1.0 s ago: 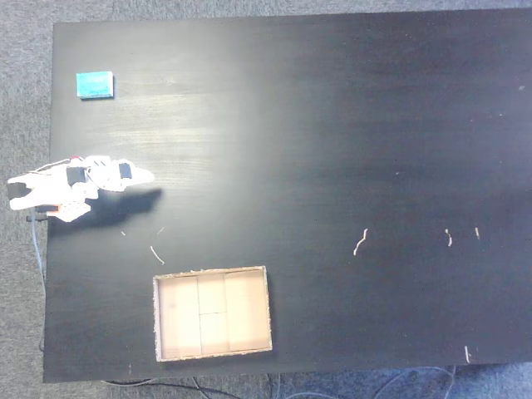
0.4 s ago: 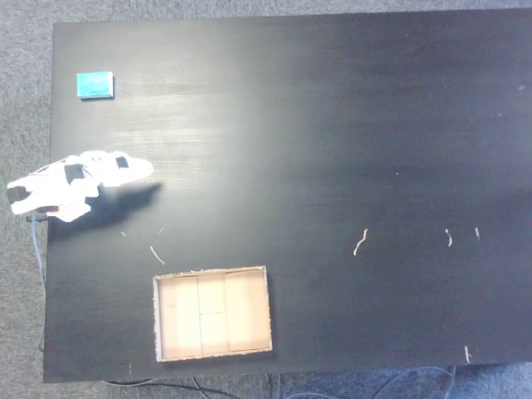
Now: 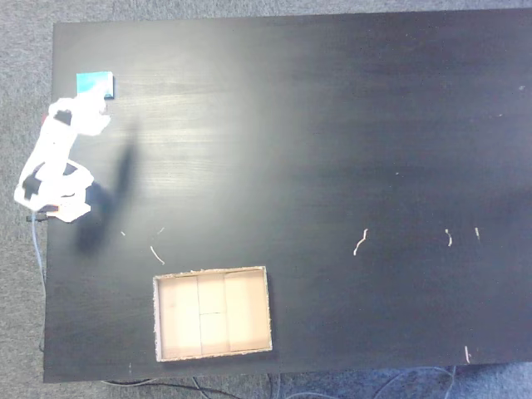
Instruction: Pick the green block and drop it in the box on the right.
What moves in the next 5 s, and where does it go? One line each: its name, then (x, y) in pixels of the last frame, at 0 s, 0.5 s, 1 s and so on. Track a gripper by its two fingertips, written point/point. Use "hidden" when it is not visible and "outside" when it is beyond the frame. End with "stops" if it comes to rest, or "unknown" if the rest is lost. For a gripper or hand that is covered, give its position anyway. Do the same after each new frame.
blue-green block: (95, 85) (95, 85) (112, 159) (134, 252) (163, 309) (193, 311) (203, 315) stops
white robot gripper: (105, 79)/(101, 101) (96, 71)/(92, 100) (117, 152)/(111, 168) (146, 254)/(136, 254) (178, 315)/(166, 306) (180, 274)/(169, 269) (141, 193)/(136, 195) (153, 183)/(150, 184) stops

